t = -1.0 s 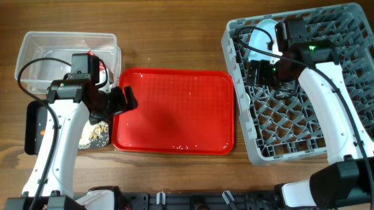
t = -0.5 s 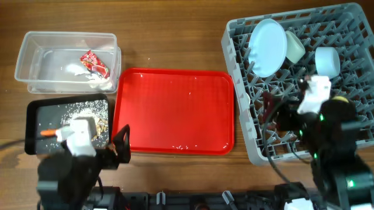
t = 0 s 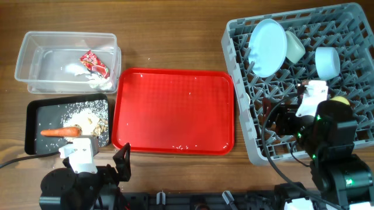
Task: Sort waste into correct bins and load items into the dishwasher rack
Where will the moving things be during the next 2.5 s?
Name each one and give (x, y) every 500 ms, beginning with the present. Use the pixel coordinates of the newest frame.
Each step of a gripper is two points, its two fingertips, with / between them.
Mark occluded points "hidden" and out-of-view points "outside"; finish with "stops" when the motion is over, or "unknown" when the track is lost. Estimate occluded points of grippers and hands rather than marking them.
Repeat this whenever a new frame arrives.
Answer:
robot's left gripper: (95, 144)/(128, 144) (95, 144)/(128, 145) (95, 144)/(128, 144) (95, 144)/(128, 144) (91, 133)/(124, 132) (99, 111)/(129, 112)
robot's right gripper: (264, 99)/(297, 100) (274, 101)/(308, 100) (263, 109)/(295, 105) stops

